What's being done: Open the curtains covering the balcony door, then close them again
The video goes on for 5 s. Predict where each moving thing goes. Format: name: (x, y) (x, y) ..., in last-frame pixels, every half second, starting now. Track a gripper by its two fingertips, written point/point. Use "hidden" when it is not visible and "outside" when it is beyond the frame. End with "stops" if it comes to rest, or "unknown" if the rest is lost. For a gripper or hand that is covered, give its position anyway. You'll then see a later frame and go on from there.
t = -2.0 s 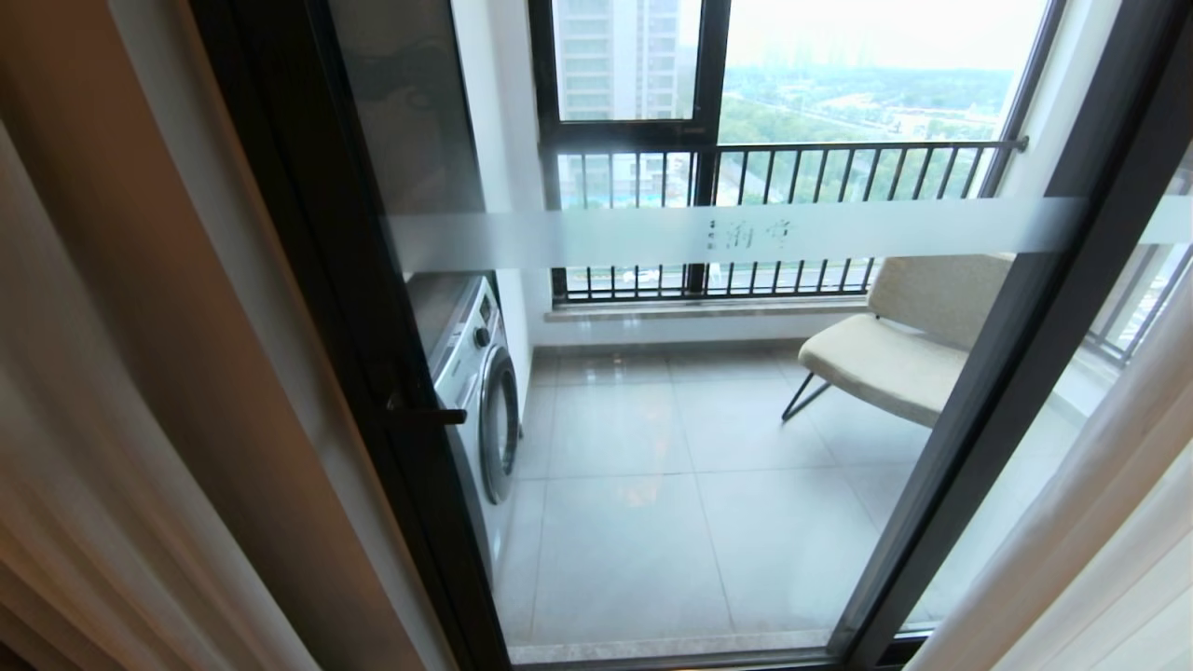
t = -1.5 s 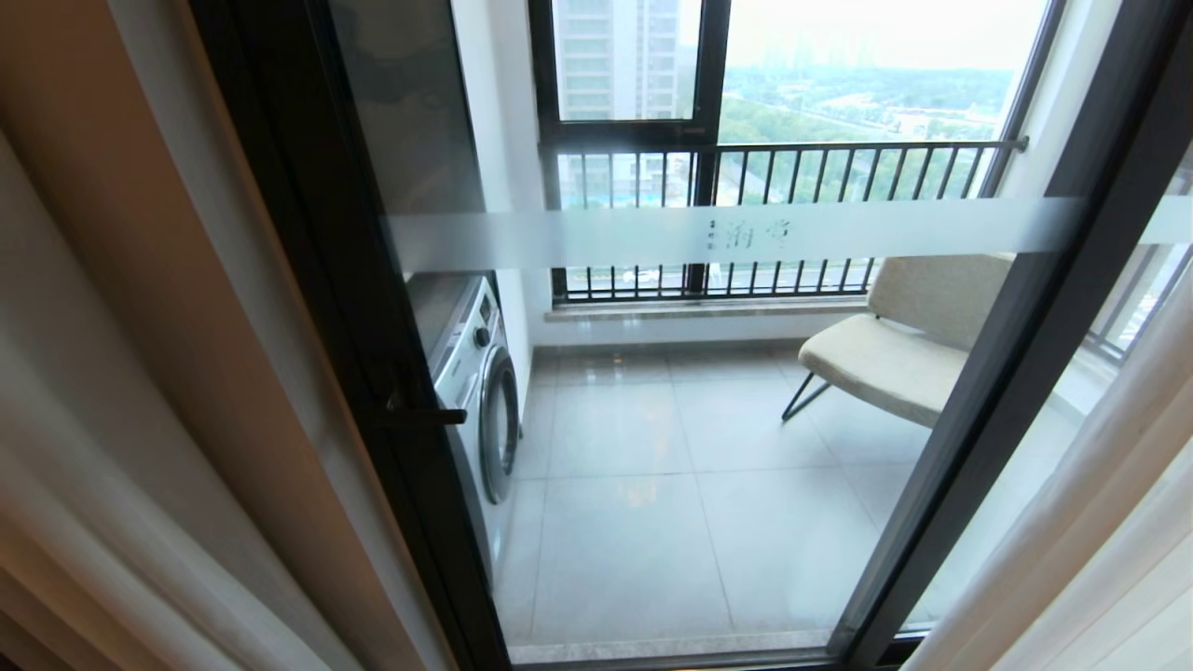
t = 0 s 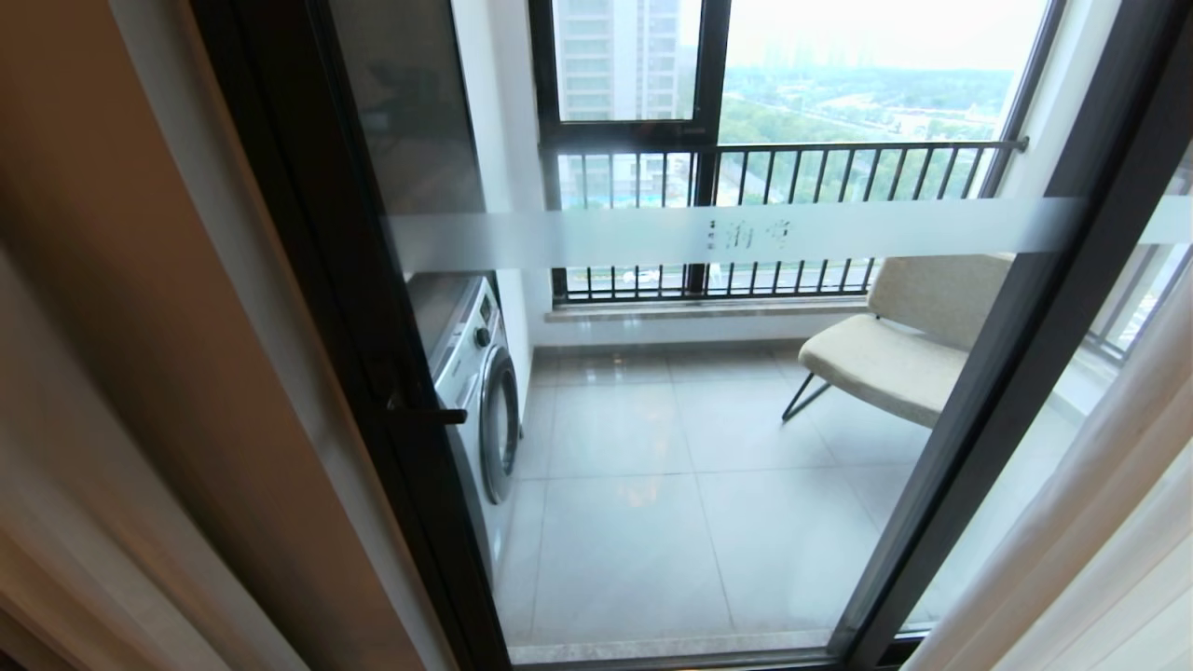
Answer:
beige and sheer white curtain: (1104, 531) (1104, 531) (1104, 531) (1104, 531) (1104, 531) (1104, 531) (1104, 531) (1104, 531) (1098, 519) (1083, 484) (1055, 416)
left gripper: outside outside (56, 550)/(62, 563) (46, 632)/(57, 638) outside outside outside outside outside outside outside

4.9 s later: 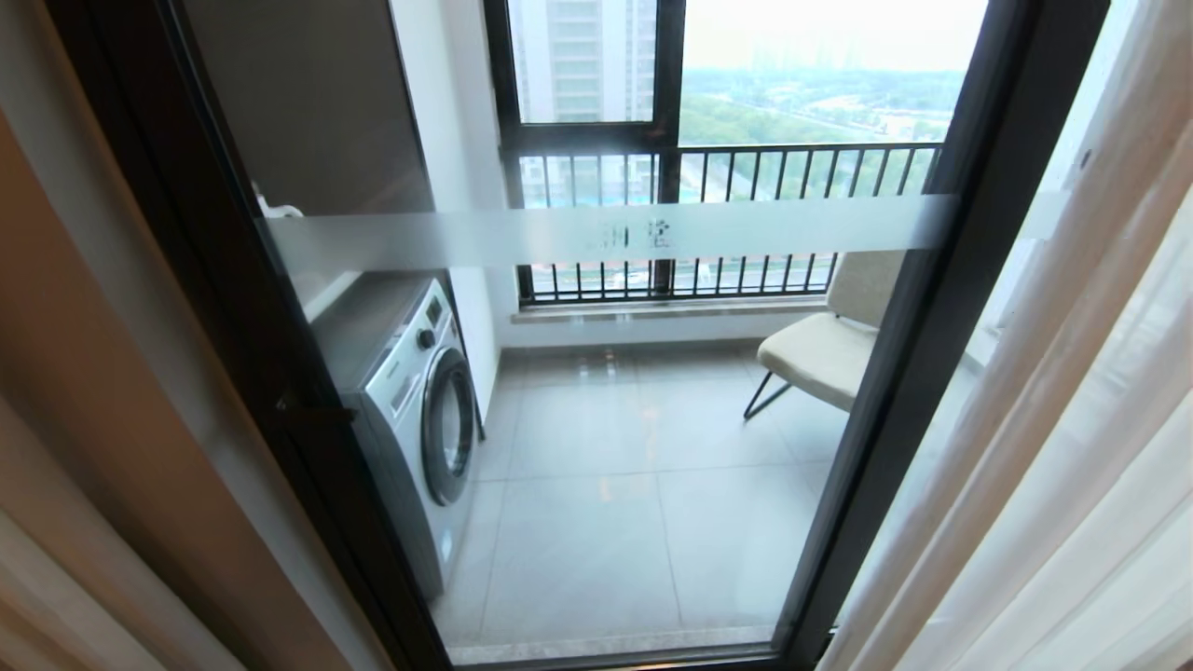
beige and sheer white curtain: (1062, 429) (1033, 380) (1007, 365) stops
right gripper: outside outside outside outside outside outside outside (1120, 190)/(1130, 177) (1074, 145)/(1084, 132) (1015, 74)/(1027, 61) (929, 59)/(938, 46)

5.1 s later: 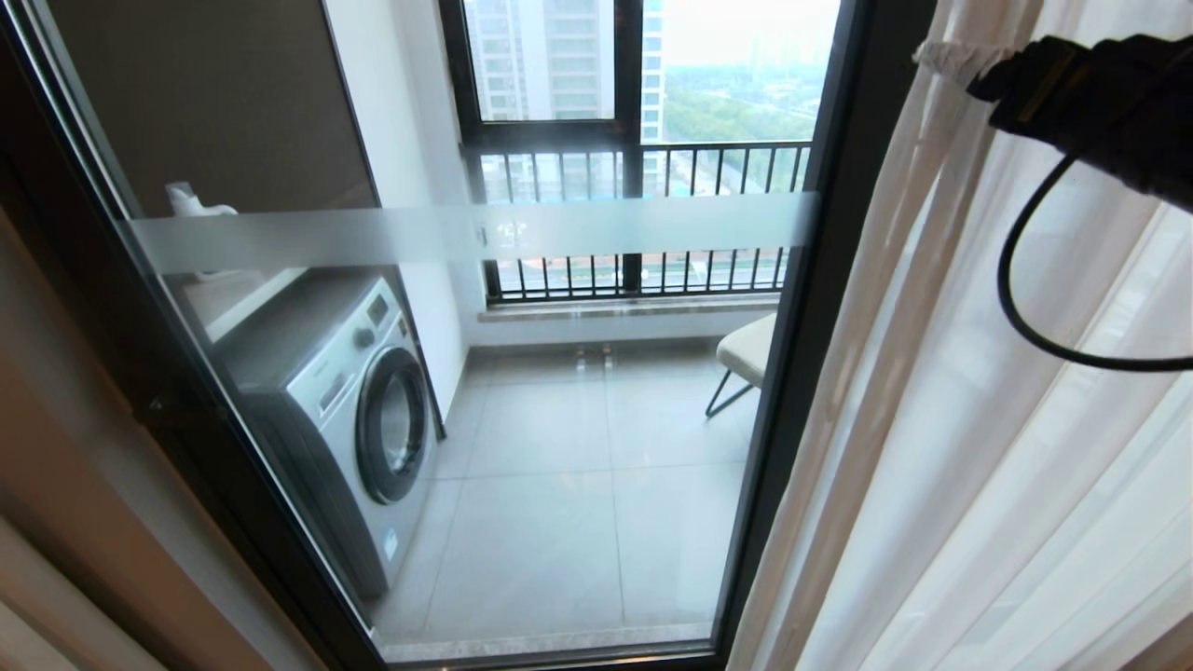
beige and sheer white curtain: (1003, 373) (997, 378) (994, 378) (996, 378) (1000, 379) (1019, 382) (1035, 384) (1038, 385) (1040, 385) (1038, 384) (1025, 380)
right gripper: (917, 58)/(926, 45) (880, 59)/(887, 46) (880, 78)/(889, 65) (921, 75)/(929, 63) (965, 74)/(972, 62) (1023, 79)/(1031, 67) (1055, 77)/(1064, 66) (1068, 82)/(1078, 70) (1082, 86)/(1091, 74) (1094, 90)/(1103, 77) (1105, 92)/(1114, 79)

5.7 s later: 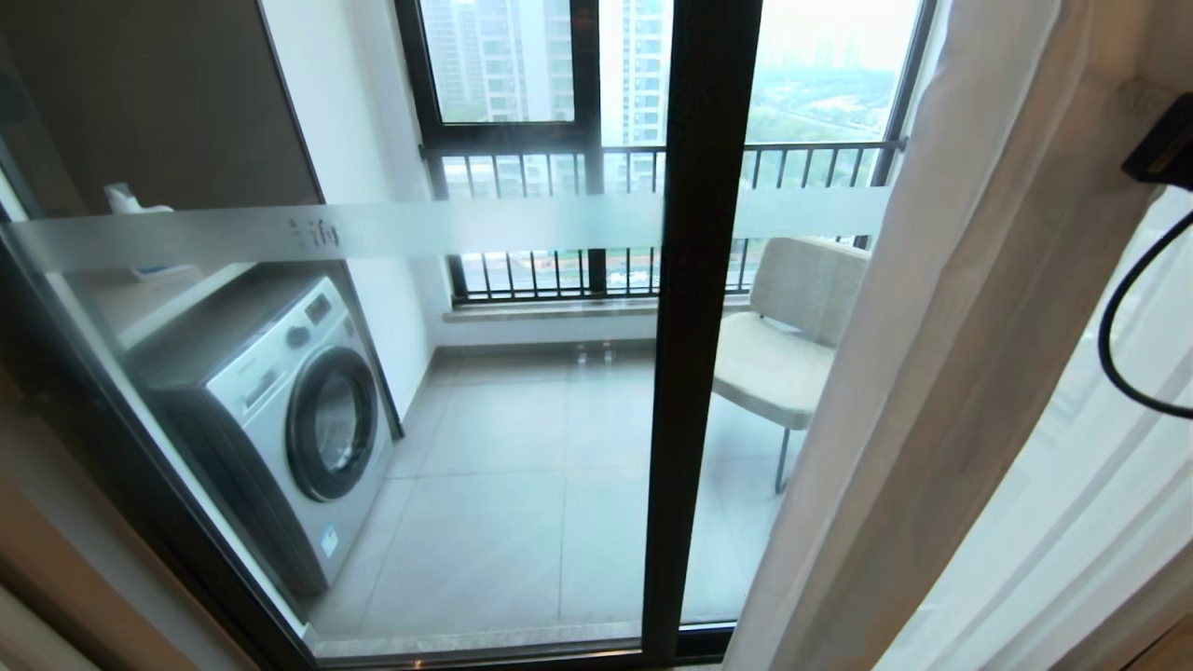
beige and sheer white curtain: (1007, 373) (986, 373) (974, 370) (972, 368) (971, 367) (975, 364) stops
right gripper: (1120, 95)/(1130, 82) (1092, 95)/(1102, 84) (1077, 90)/(1087, 79) (1071, 85)/(1080, 73) (1065, 79)/(1074, 68) (1064, 78)/(1074, 67) (1081, 76)/(1091, 65) stops

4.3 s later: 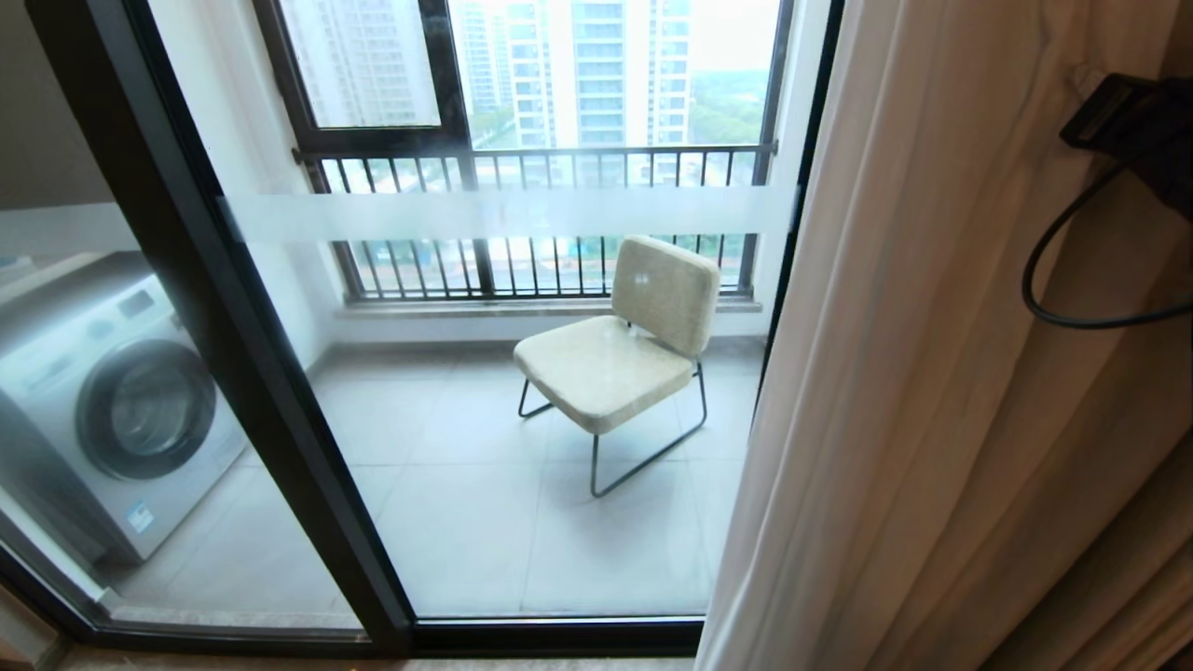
beige and sheer white curtain: (973, 358) (973, 356) (975, 356) (987, 354) (1004, 352) (1071, 392) (1081, 403) (1055, 385) (1025, 363) (1019, 363) (1028, 368)
right gripper: (1066, 76)/(1076, 65) (1077, 77)/(1086, 65) (1074, 78)/(1084, 67) (1135, 73)/(1144, 62) outside outside outside outside outside (1129, 95)/(1139, 82) (1120, 111)/(1129, 98)

